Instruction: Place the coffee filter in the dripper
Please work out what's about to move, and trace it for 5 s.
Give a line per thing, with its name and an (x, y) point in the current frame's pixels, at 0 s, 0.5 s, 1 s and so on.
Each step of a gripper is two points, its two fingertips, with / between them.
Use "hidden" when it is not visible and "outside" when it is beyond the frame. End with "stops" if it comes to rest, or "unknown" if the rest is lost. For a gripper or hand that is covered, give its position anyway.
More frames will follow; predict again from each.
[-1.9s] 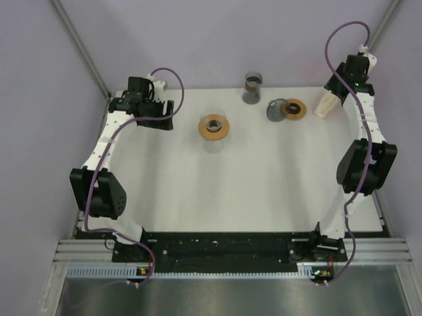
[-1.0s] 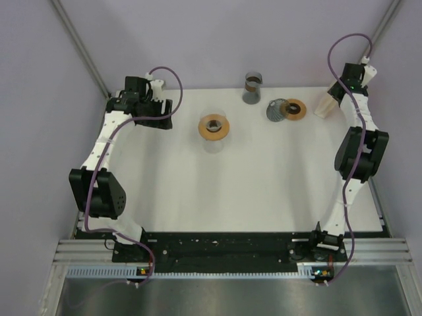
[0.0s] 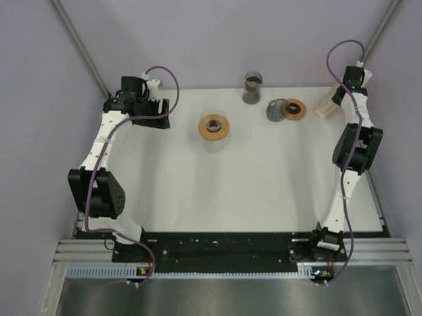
orange and cream pack of coffee filters: (329, 103) (325, 97) (276, 73) (170, 139) (165, 155) (165, 157) stops
robot's left gripper: (153, 124)/(169, 126) (152, 125)/(168, 127) (140, 124)/(156, 126) (109, 136)/(128, 134) (109, 142)/(127, 140) (110, 142)/(128, 140) (111, 142)/(129, 140) (113, 144)/(130, 143) stops
robot's right gripper: (340, 103)/(340, 104) (349, 98)/(349, 98) (287, 74)/(287, 74) (181, 133)/(181, 133) (173, 151)/(173, 151) (173, 154)/(173, 154) (172, 156)/(175, 154) (167, 153)/(169, 151) (167, 162)/(170, 159) (169, 165)/(173, 163) (166, 156)/(171, 153)

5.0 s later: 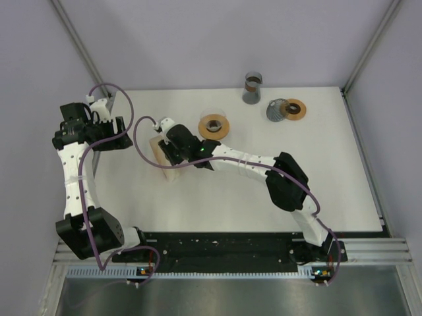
white paper coffee filter: hidden hidden hidden hidden (170, 160) (170, 160) (170, 160) (169, 158) (166, 155) (158, 149) (158, 140)
robot's left gripper: (115, 145)/(132, 143) (115, 145)/(132, 143) (115, 144)/(132, 143) (115, 144)/(132, 143) (131, 147)/(142, 147) (148, 155)/(159, 157) (156, 151)/(163, 152) (160, 155)/(162, 155) (157, 150)/(157, 150) (142, 141)/(142, 141) (145, 132)/(145, 132)
robot's right gripper: (167, 157)/(171, 153) (167, 158)/(171, 154) (170, 159)/(170, 158) (169, 159)/(169, 159) (168, 156)/(168, 156) (167, 155)/(167, 155) (168, 155)/(169, 154) (168, 155)/(169, 155) (165, 156)/(168, 155) (163, 162)/(168, 158) (160, 147)/(169, 139)

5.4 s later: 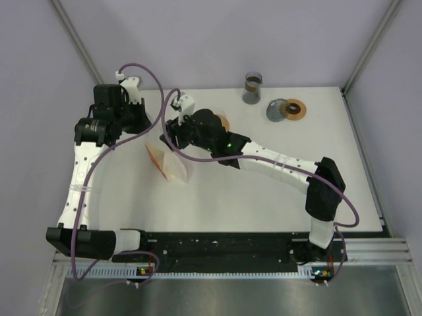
white paper coffee filter: (157, 132) (177, 117) (207, 109) (215, 109) (214, 113) (215, 115) stops
robot's left gripper: (150, 124)/(150, 124) (162, 122)/(162, 122) (180, 108)/(190, 110) (179, 103)/(193, 105) (184, 107)/(200, 109) (191, 110)/(201, 111) (182, 103)/(196, 103) (187, 117)/(199, 112) (195, 120)/(204, 114) (199, 121)/(204, 119) (201, 119)/(202, 119)
robot's right gripper: (161, 137)/(170, 130) (178, 112)/(178, 112) (215, 104)/(215, 104) (223, 108)/(223, 107) (221, 116)/(221, 116) (217, 111)/(228, 107) (218, 99)/(218, 99) (215, 119)/(215, 119) (213, 124)/(213, 124) (212, 125)/(212, 125) (212, 120)/(212, 120)

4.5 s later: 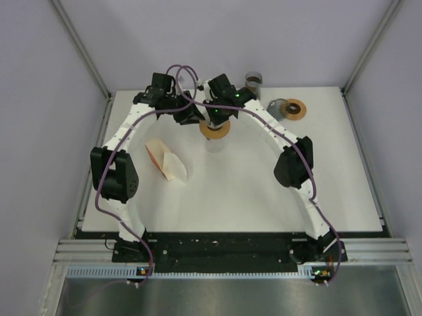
grey glass carafe: (252, 88) (252, 88) (252, 88) (252, 88) (252, 88) (252, 88) (252, 88) (255, 89) (257, 90) (257, 98) (249, 143)
robot's left gripper: (199, 122)/(204, 119) (201, 119)/(203, 119) (197, 119)/(201, 118) (193, 117)/(203, 113) (179, 105)/(192, 104) (158, 113)/(171, 112) (154, 113)/(167, 112) (153, 115)/(165, 112) (153, 115)/(165, 112) (151, 117)/(163, 115) (139, 135)/(155, 135)
robot's right gripper: (212, 125)/(212, 125) (212, 121)/(212, 121) (211, 104)/(214, 103) (231, 82)/(241, 79) (244, 66)/(257, 65) (239, 85)/(252, 77) (245, 87)/(251, 81) (248, 91)/(250, 89) (247, 94)/(249, 93) (250, 83)/(252, 82) (243, 143)/(244, 142)

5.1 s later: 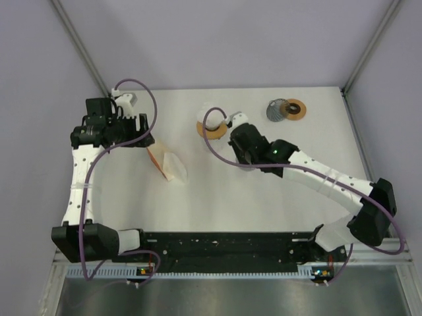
grey glass carafe: (247, 156) (234, 172) (234, 174) (228, 171) stops
robot's left gripper: (137, 140)/(154, 140) (130, 147)/(148, 148) (128, 148)/(147, 148) (126, 150)/(144, 149) (117, 134)/(136, 134) (111, 134)/(131, 134) stops
robot's right gripper: (240, 152)/(242, 152) (228, 170)/(229, 169) (227, 170)/(229, 170) (206, 166)/(222, 156) (272, 99)/(291, 99) (271, 93)/(285, 98) (268, 97)/(280, 103) (271, 106)/(284, 110) (295, 98)/(304, 102) (297, 107)/(303, 111) (299, 107)/(303, 109)

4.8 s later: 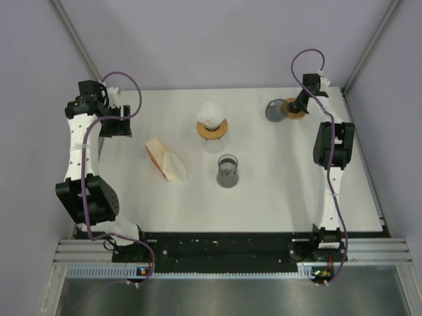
wooden ring with dark centre: (294, 108) (295, 113) (300, 114) (288, 102) (255, 100) (229, 108) hidden (204, 132) (217, 129) (223, 129) (231, 134)
robot's left gripper: (112, 136)/(131, 135) (112, 136)/(131, 135) (112, 135)/(131, 134) (119, 122)/(137, 121) (188, 98)/(205, 102) (217, 103)/(223, 102) (213, 107)/(214, 107) (204, 134)/(204, 136) (219, 134)/(218, 135) (218, 135)/(218, 136) (172, 92)/(181, 113)
robot's right gripper: (298, 106)/(303, 110) (300, 108)/(300, 108) (306, 120)/(307, 120) (301, 98)/(301, 98) (254, 94)/(254, 94) (236, 103)/(236, 103) (226, 108)/(239, 102) (237, 105)/(257, 95) (223, 127)/(240, 116) (223, 125)/(231, 120) (236, 135)/(245, 130)

